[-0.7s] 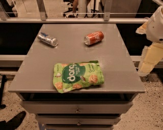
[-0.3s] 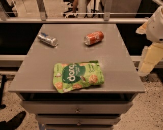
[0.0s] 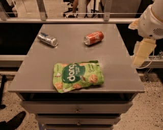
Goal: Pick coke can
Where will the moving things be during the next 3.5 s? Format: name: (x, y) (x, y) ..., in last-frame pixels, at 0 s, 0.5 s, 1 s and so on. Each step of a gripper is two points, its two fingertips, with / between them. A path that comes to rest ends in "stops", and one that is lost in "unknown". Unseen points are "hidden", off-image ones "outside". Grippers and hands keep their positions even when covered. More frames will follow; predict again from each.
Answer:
red coke can: (94, 38) (94, 38) (94, 38) (94, 38) (94, 38) (94, 38) (93, 39) (96, 34)
robot gripper: (135, 67)/(129, 27) (122, 56)/(114, 23) (111, 50)/(104, 20) (103, 47)/(97, 20) (99, 47)/(92, 23) (96, 47)/(92, 29) (94, 45)/(92, 35) (96, 41)/(94, 31)

